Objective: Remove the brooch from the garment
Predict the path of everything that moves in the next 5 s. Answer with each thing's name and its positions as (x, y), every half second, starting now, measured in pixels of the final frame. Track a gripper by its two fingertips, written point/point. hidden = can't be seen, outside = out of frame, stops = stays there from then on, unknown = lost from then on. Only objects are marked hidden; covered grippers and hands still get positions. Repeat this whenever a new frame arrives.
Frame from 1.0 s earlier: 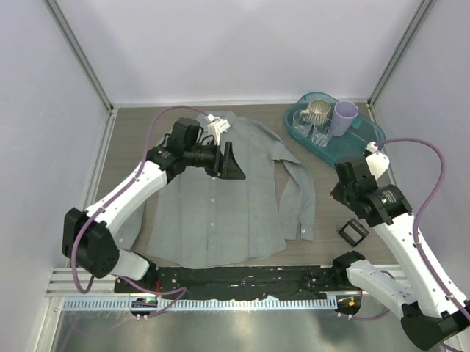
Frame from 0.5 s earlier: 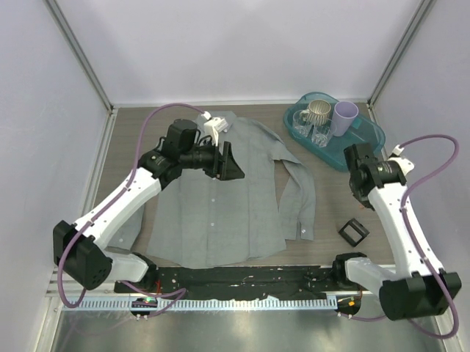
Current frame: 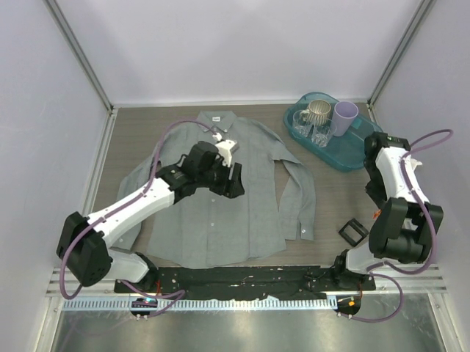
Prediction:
small orange brooch: (377, 214) (370, 229) (367, 227) (365, 227) (362, 226) (360, 226) (361, 227) (360, 227) (358, 229) (356, 231) hidden
robot's left gripper: (231, 186)/(244, 191) (245, 189)/(257, 196) stops
robot's right gripper: (384, 210)/(385, 210) (376, 225)/(377, 225) (371, 222)/(372, 223) (369, 222)/(369, 222) (362, 223)/(362, 223) (363, 223)/(364, 223) (363, 223)/(363, 223) (362, 224)/(363, 225) stops

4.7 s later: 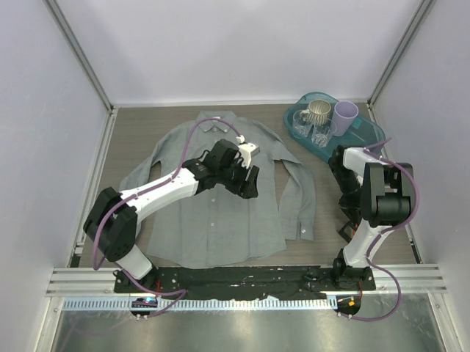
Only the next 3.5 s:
robot's left gripper: (245, 187)/(257, 194) (245, 188)/(256, 195) (245, 188)/(256, 195) (245, 188)/(256, 195) (245, 188)/(256, 195) (244, 189)/(256, 195) (243, 188)/(255, 195) (232, 178)/(249, 187)
robot's right gripper: (358, 225)/(360, 226) (360, 225)/(361, 225) (360, 226)/(362, 226) (360, 228)/(361, 228) (357, 228)/(362, 229) (353, 223)/(365, 225) (356, 200)/(370, 204) (293, 173)/(311, 173)

